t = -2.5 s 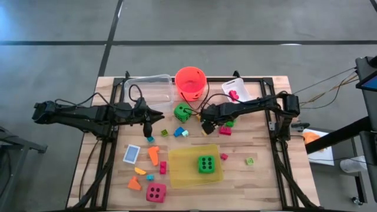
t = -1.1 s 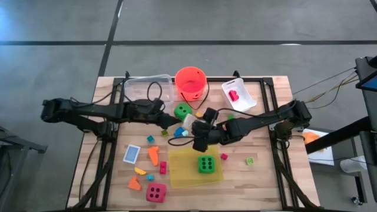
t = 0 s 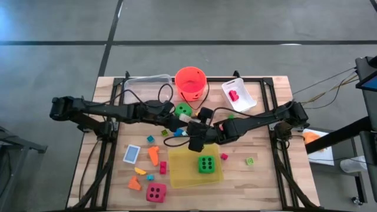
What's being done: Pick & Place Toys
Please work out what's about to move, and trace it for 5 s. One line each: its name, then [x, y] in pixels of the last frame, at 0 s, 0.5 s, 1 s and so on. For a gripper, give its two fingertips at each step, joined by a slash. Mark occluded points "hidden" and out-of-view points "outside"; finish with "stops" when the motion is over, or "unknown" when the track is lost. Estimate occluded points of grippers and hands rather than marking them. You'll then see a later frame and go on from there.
robot's left gripper: [186, 123]/[187, 124] [187, 123]/[187, 123] [182, 118]/[183, 118] [164, 101]/[165, 101] [155, 89]/[156, 89] [155, 93]/[156, 93] [152, 95]/[154, 95] [145, 97]/[147, 97] [146, 98]/[147, 99] [148, 99]/[149, 99] [149, 93]/[151, 93]
robot's right gripper: [187, 131]/[191, 119] [187, 134]/[192, 118] [192, 130]/[197, 119] [206, 131]/[210, 122] [214, 133]/[217, 126] [222, 126]/[226, 120] [216, 139]/[218, 133] [213, 143]/[214, 137] stops

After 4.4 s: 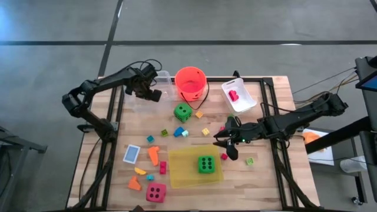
robot's left gripper: [147, 99]/[149, 99] [148, 94]/[150, 94] [150, 95]/[152, 95] [150, 98]/[152, 98] [147, 100]/[153, 100] [146, 99]/[155, 100] [145, 98]/[154, 99] [142, 98]/[152, 99] [142, 97]/[151, 98] [142, 94]/[152, 96] [141, 94]/[151, 95]

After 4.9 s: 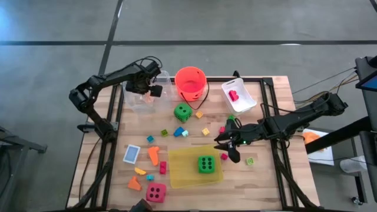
robot's left gripper: [142, 94]/[151, 95] [141, 92]/[150, 94] [140, 92]/[150, 95] [133, 91]/[143, 95] [129, 102]/[139, 108] [133, 122]/[143, 128] [142, 130]/[150, 137] [145, 133]/[152, 140] [146, 134]/[153, 142] [149, 138]/[153, 142] [151, 137]/[154, 140]

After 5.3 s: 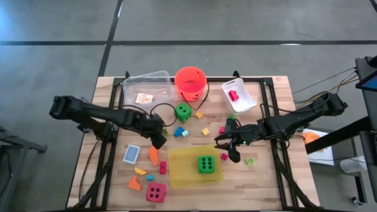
small teal cube: hidden [177, 137] [183, 137] [183, 137] [183, 138] [183, 139] [183, 139] [183, 139] [184, 138] [185, 139] [187, 139]
robot's left gripper: [158, 134]/[160, 137] [178, 138]/[179, 141] [184, 138]/[184, 141] [185, 138]/[185, 141] [185, 140]/[185, 144] [185, 141]/[185, 145] [185, 141]/[185, 145] [186, 141]/[185, 145] [186, 140]/[185, 144] [188, 139]/[187, 143] [192, 140]/[190, 144]
robot's right gripper: [215, 147]/[215, 140] [201, 150]/[200, 143] [188, 143]/[188, 136] [190, 143]/[191, 136] [191, 144]/[192, 137] [192, 140]/[194, 133] [191, 147]/[192, 138] [186, 148]/[192, 130] [185, 150]/[189, 132] [184, 148]/[186, 136] [185, 144]/[186, 138]

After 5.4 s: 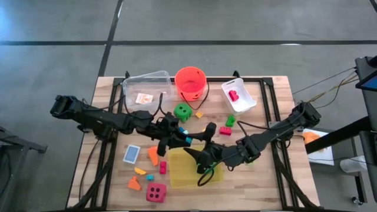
small teal cube: [188, 140] [188, 140] [187, 141] [188, 142] [188, 141] [193, 133] [208, 115] [222, 99] [229, 95] hidden hidden
robot's left gripper: [191, 140]/[190, 144] [191, 141]/[190, 144] [191, 140]/[189, 145] [192, 140]/[188, 150] [187, 133]/[185, 143] [174, 124]/[177, 135] [166, 123]/[170, 133] [161, 114]/[165, 125] stops
robot's right gripper: [184, 148]/[186, 136] [184, 143]/[186, 136] [184, 143]/[185, 137] [184, 144]/[186, 138] [185, 145]/[185, 138] [189, 137]/[190, 130] [206, 119]/[208, 113] [220, 103]/[223, 100] [227, 98]/[231, 96] [234, 98]/[238, 96] [235, 106]/[239, 104]

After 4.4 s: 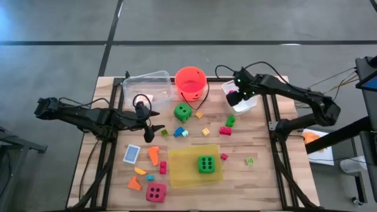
robot's right gripper: [234, 98]/[238, 97] [234, 105]/[238, 103] [237, 109]/[240, 107] [238, 111]/[242, 109] [237, 111]/[242, 108] [237, 110]/[242, 107] [241, 106]/[246, 103] [241, 109]/[245, 106] [247, 132]/[252, 128] [250, 153]/[255, 149] [250, 160]/[256, 156]

